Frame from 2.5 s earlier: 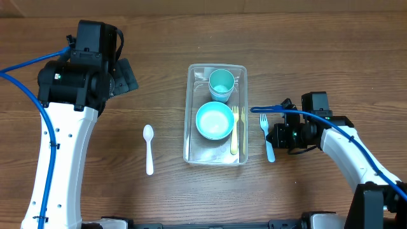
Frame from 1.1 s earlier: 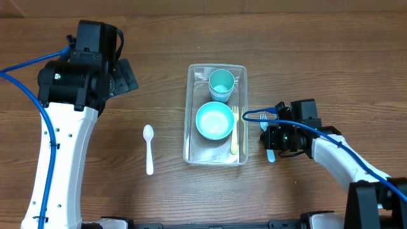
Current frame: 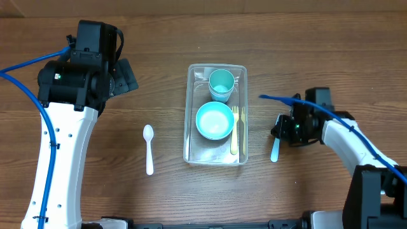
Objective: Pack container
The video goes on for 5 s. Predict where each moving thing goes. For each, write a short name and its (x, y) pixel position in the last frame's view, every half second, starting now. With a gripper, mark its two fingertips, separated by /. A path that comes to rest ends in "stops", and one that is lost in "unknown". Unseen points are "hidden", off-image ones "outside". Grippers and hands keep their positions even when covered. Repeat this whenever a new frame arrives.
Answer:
light blue plastic fork: (277, 138) (277, 138) (278, 138) (280, 138) (285, 140) (292, 134) (289, 105) (253, 116) (239, 124) (238, 127) (237, 129)
robot's right gripper: (272, 132)/(275, 133) (275, 129)/(299, 136) (273, 136)/(290, 140) (278, 140)/(290, 143) (283, 138)/(289, 141) (291, 134)/(293, 135) (291, 99)/(294, 99) (248, 114)/(250, 114) (236, 120)/(238, 120) (237, 119)/(240, 119) (232, 117)/(254, 116)

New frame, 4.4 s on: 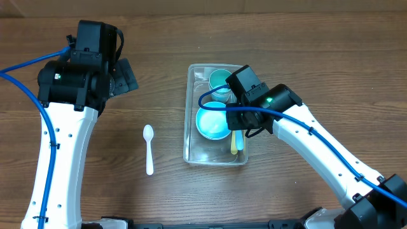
robot's left gripper: (84, 93)/(122, 79) (84, 93)/(122, 79) (84, 93)/(122, 79) (84, 93)/(122, 79) (84, 93)/(122, 79) (151, 90)/(152, 90) (214, 126)/(214, 126) (208, 120)/(208, 120) (208, 116)/(208, 116) (204, 119)/(204, 119) (198, 118)/(198, 118)
robot's right gripper: (236, 120)/(238, 120) (232, 118)/(252, 117) (258, 106)/(280, 109) (325, 99)/(356, 117) stops

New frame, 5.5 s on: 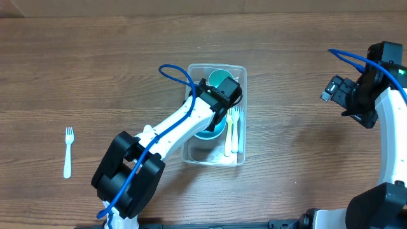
white plastic spoon: (149, 149) (149, 149) (149, 149) (149, 149) (149, 149) (149, 149) (149, 140) (162, 131) (194, 123) (226, 115) (230, 119)
robot's left gripper: (189, 117)/(189, 117) (206, 98)/(206, 98) (106, 90)/(139, 76) (107, 136)/(144, 123) (127, 155)/(153, 143) (142, 150)/(156, 145) (150, 150)/(151, 149) (151, 108)/(152, 108) (217, 101)/(219, 101) (233, 111)/(234, 111) (226, 110)/(246, 111)

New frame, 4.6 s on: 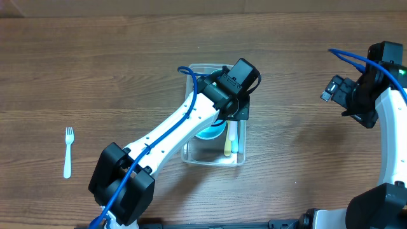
white plastic spoon: (232, 114) (229, 121) (226, 126) stops
pale mint plastic fork: (68, 152) (68, 152) (68, 152) (68, 152) (68, 152) (68, 152) (68, 152) (70, 152) (73, 153) (78, 139) (86, 115)
robot's left gripper: (234, 111)/(235, 111) (223, 106)/(244, 106) (133, 89)/(159, 84) (82, 127)/(114, 114) (66, 160)/(93, 144) (49, 140)/(81, 134) (66, 154)/(95, 147) (59, 151)/(86, 145) (68, 149)/(83, 146) (78, 147)/(79, 147) (89, 111)/(91, 110)

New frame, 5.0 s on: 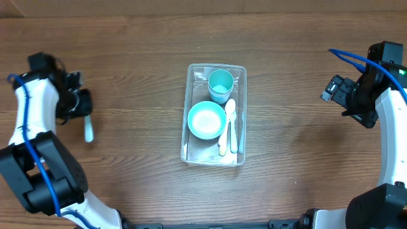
pale mint plastic fork: (86, 115) (139, 111) (193, 107) (236, 104) (236, 107) stops
robot's left gripper: (89, 111)/(91, 110) (162, 80)/(163, 80) (225, 91)/(229, 92) (236, 99)/(241, 100) (162, 80)/(190, 76) (107, 79)/(137, 67) stops
robot's right gripper: (325, 98)/(355, 117) (325, 98)/(355, 117) (325, 98)/(355, 117) (325, 98)/(355, 117) (325, 98)/(355, 117) (325, 98)/(355, 117) (325, 98)/(355, 117) (311, 84)/(351, 90) (327, 121)/(365, 118) (295, 125)/(327, 119) (283, 129)/(313, 127)

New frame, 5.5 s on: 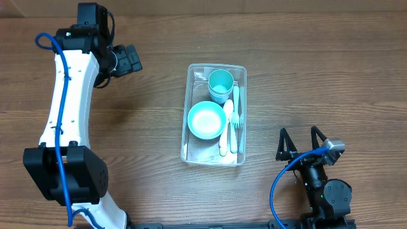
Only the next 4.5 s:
robot's left gripper: (105, 79)/(136, 66) (105, 79)/(136, 66) (68, 73)/(111, 58) (35, 193)/(86, 188) (86, 131)/(122, 128) (107, 133)/(137, 131) (109, 135)/(142, 135) stops

